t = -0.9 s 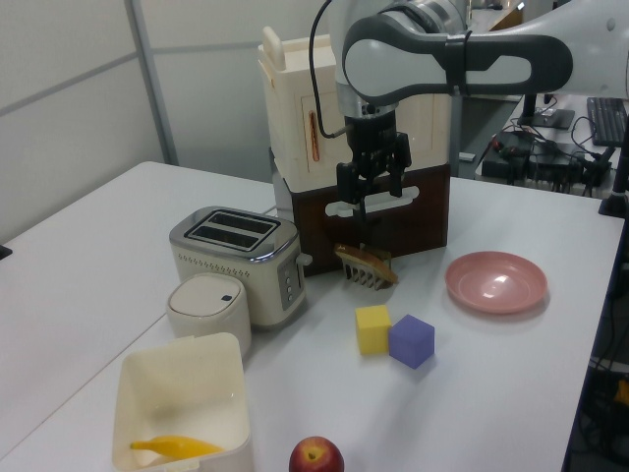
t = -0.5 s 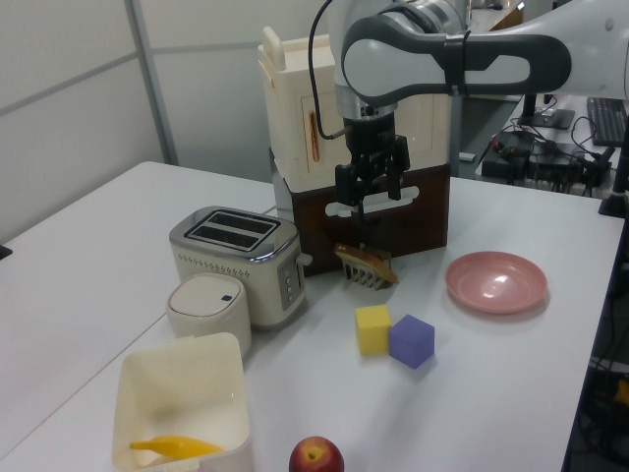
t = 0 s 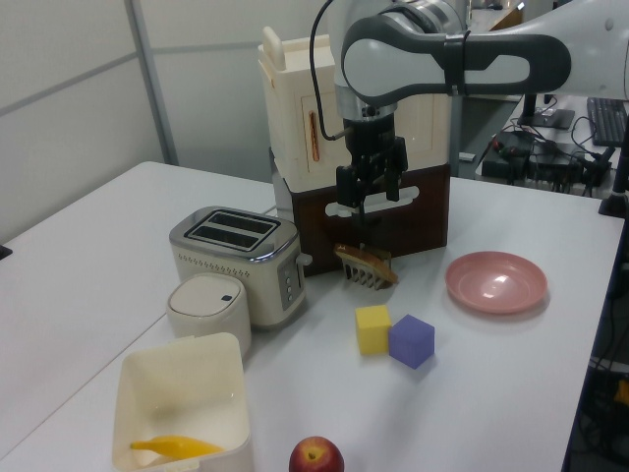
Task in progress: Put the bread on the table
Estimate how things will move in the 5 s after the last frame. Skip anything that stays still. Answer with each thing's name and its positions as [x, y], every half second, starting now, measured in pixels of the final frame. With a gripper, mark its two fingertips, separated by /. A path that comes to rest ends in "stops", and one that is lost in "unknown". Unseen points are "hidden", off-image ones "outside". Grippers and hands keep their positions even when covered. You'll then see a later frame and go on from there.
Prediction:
gripper: [392, 202]/[361, 225] [393, 207]/[363, 231] [372, 232]/[345, 258] [333, 316]/[303, 357] [308, 428]/outside outside outside outside [312, 386]/[311, 387] [323, 386]/[296, 424] outside

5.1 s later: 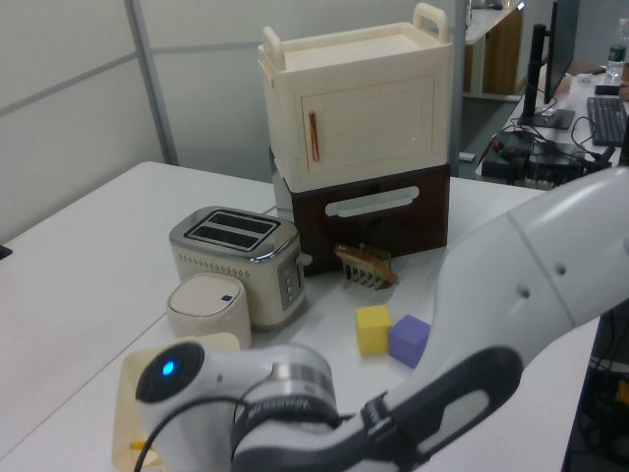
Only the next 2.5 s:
slice of bread: hidden hidden hidden [331, 390] [340, 427] [340, 435]
gripper: outside outside outside [331, 370]/[328, 375] [354, 317]/[330, 348] [379, 247]/[353, 273]

